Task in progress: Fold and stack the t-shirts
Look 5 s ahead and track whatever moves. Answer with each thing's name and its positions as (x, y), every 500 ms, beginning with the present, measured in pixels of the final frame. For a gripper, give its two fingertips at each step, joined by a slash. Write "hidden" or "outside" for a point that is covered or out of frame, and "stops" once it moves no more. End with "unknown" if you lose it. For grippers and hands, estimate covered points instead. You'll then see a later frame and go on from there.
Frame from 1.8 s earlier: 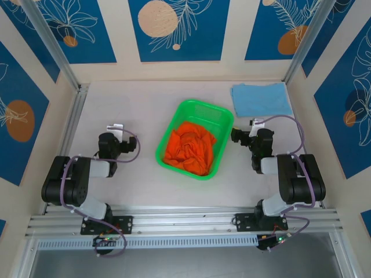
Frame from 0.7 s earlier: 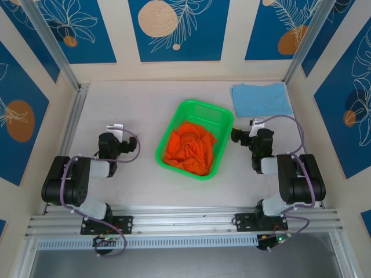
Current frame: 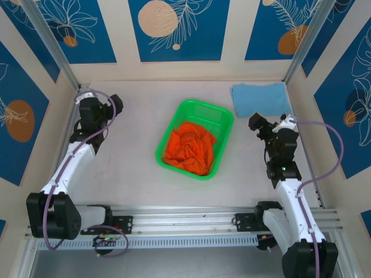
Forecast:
green plastic basket: (195, 139) (195, 139) (195, 139) (190, 137) (185, 135) (167, 128) (127, 115) (119, 112) stops
orange t-shirt: (190, 149) (190, 149) (190, 149) (174, 143) (157, 137) (134, 136) (101, 142) (119, 129) (156, 132) (183, 142) (185, 147)
robot's left gripper: (98, 110)/(115, 99) (161, 118)/(178, 119) (184, 148)/(202, 157) (191, 151)/(191, 151) (171, 106)/(171, 106) (96, 100)/(96, 100) (69, 112)/(69, 112) (104, 92)/(104, 92) (183, 81)/(183, 81) (196, 106)/(215, 109) (140, 101)/(157, 104)
robot's right gripper: (257, 114)/(274, 123) (252, 125)/(265, 138) (245, 124)/(259, 136) (236, 127)/(250, 137) (219, 151)/(229, 157) (178, 132)/(180, 133) (137, 112)/(148, 116) (138, 98)/(155, 104) (208, 105)/(221, 110) (220, 123)/(234, 130) (201, 137)/(219, 140)

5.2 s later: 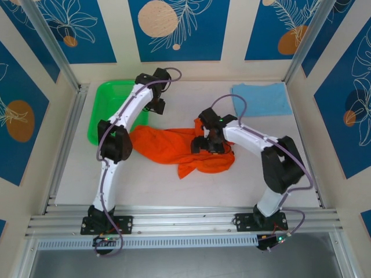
green plastic basket: (119, 112) (109, 108) (88, 104) stops
orange t-shirt: (185, 147) (175, 147) (154, 144) (150, 143) (150, 143) (151, 143) (151, 142) (151, 143) (154, 126) (172, 116) (180, 137)
robot's left gripper: (143, 108)/(156, 111) (134, 113)/(136, 114) (111, 105)/(113, 106) (102, 101)/(113, 104) (117, 81)/(139, 84) (142, 147)/(163, 148) (144, 164)/(164, 161) (159, 162)/(159, 162) (148, 118)/(148, 118) (126, 97)/(126, 97) (134, 82)/(134, 82)
robot's right gripper: (195, 152)/(212, 152) (202, 157)/(202, 157) (199, 148)/(207, 149) (174, 157)/(188, 156) (183, 156)/(183, 156) (187, 135)/(189, 135) (197, 135)/(209, 139) (200, 139)/(200, 139) (204, 107)/(204, 107) (224, 94)/(224, 94) (228, 79)/(228, 79)

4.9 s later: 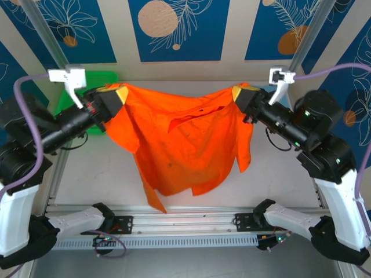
orange t-shirt: (180, 136) (180, 141) (180, 144) (178, 145) (175, 147) (171, 147) (170, 148) (172, 147) (172, 152) stops
robot's left gripper: (128, 88)/(128, 88) (130, 80)/(140, 75) (128, 113)/(148, 106) (139, 176)/(155, 175) (159, 189)/(173, 188) (160, 166)/(180, 166) (163, 119)/(182, 117) (162, 115)/(177, 114) (143, 133)/(157, 128) (141, 142)/(157, 132) (172, 103)/(190, 104)
robot's right gripper: (234, 87)/(234, 87) (204, 67)/(212, 69) (217, 98)/(230, 104) (203, 137)/(214, 142) (170, 124)/(181, 126) (171, 124)/(183, 127) (203, 146)/(211, 151) (210, 149)/(215, 154) (216, 127)/(220, 132) (213, 120)/(222, 127) (222, 138)/(233, 144)

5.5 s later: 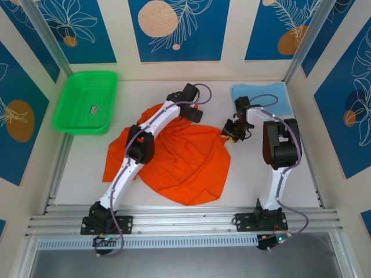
orange t-shirt: (170, 153) (171, 153) (175, 146) (173, 135) stops
robot's left gripper: (183, 113)/(198, 118) (191, 115)/(191, 115) (168, 85)/(168, 85) (140, 76)/(157, 69) (127, 106)/(147, 98) (108, 171)/(126, 163) (107, 187)/(122, 178) (114, 183)/(120, 180) (118, 180)/(118, 180) (122, 182)/(122, 182) (112, 187)/(124, 179)
robot's right gripper: (223, 137)/(227, 139) (224, 135)/(224, 135) (233, 106)/(233, 106) (239, 84)/(247, 90) (232, 126)/(242, 133) (222, 154)/(232, 158) (222, 155)/(232, 157) (224, 157)/(229, 159) (229, 162)/(229, 162) (236, 173)/(236, 173) (242, 174)/(249, 182)

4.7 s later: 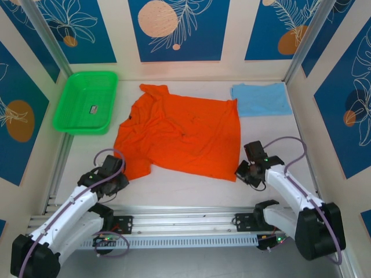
orange t-shirt: (175, 135) (175, 135) (175, 135) (175, 135) (176, 134) (179, 137) (180, 140) (180, 140) (183, 133) (184, 128) (184, 128)
robot's left gripper: (119, 184)/(122, 182) (112, 187)/(124, 179) (116, 184)/(126, 178) (120, 181)/(124, 179) (124, 178)/(124, 178) (132, 185)/(132, 185) (129, 189)/(129, 189) (130, 175)/(130, 175) (136, 137)/(136, 137) (135, 122)/(146, 116) (115, 142)/(133, 132)
robot's right gripper: (241, 177)/(241, 177) (239, 173)/(247, 181) (229, 178)/(237, 183) (233, 179)/(235, 179) (238, 176)/(238, 176) (248, 174)/(248, 174) (249, 176)/(249, 176) (246, 173)/(246, 173) (244, 147)/(244, 147) (242, 136)/(244, 137) (236, 141)/(244, 147)

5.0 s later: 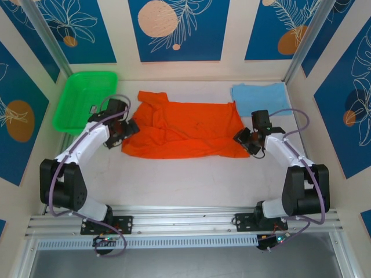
orange t-shirt: (184, 128) (183, 129) (183, 131) (185, 133) (185, 133) (184, 138) (183, 143) (183, 145) (183, 147) (181, 150) (180, 154)
robot's left gripper: (115, 142)/(133, 131) (125, 148)/(132, 142) (118, 156)/(119, 154) (106, 153)/(117, 144) (140, 154)/(149, 152) (131, 159)/(140, 156) (121, 173)/(131, 169) (118, 170)/(125, 167) (134, 165)/(141, 163) (129, 173)/(136, 171) (118, 181)/(130, 177)
robot's right gripper: (237, 140)/(244, 147) (232, 151)/(239, 156) (240, 151)/(246, 158) (240, 152)/(248, 161) (229, 153)/(236, 158) (226, 156)/(233, 161) (224, 166)/(233, 170) (226, 171)/(235, 176) (217, 168)/(224, 171) (214, 174)/(220, 176) (213, 178)/(224, 182)

